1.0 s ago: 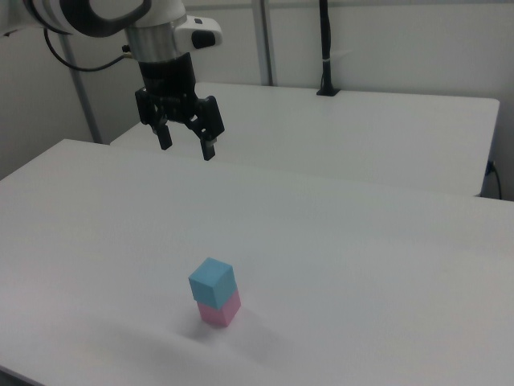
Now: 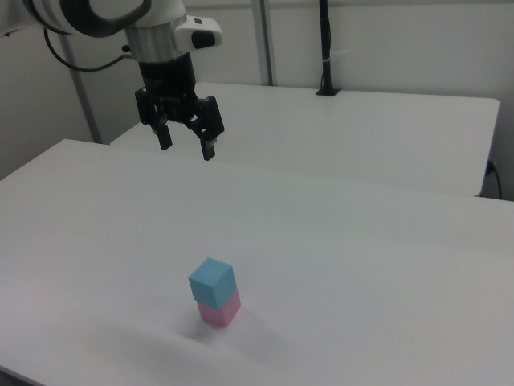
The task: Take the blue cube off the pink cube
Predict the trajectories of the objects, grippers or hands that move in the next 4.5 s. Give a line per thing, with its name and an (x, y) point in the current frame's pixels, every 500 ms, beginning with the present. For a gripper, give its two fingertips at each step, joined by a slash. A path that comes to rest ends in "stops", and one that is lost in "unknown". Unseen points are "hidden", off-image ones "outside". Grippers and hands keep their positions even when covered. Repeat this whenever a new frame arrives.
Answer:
blue cube: (213, 283) (213, 283) (213, 283) (213, 283) (213, 283) (208, 275) (199, 267) (177, 264) (164, 263) (165, 262)
gripper: (208, 157)/(169, 148) (209, 166)/(167, 159) (216, 236)/(172, 230) (226, 278)/(187, 267) (228, 287)/(191, 275) (222, 293)/(192, 283) (204, 268)/(182, 263) (170, 257)/(150, 254) (169, 269)/(147, 264) (181, 240)/(152, 232)

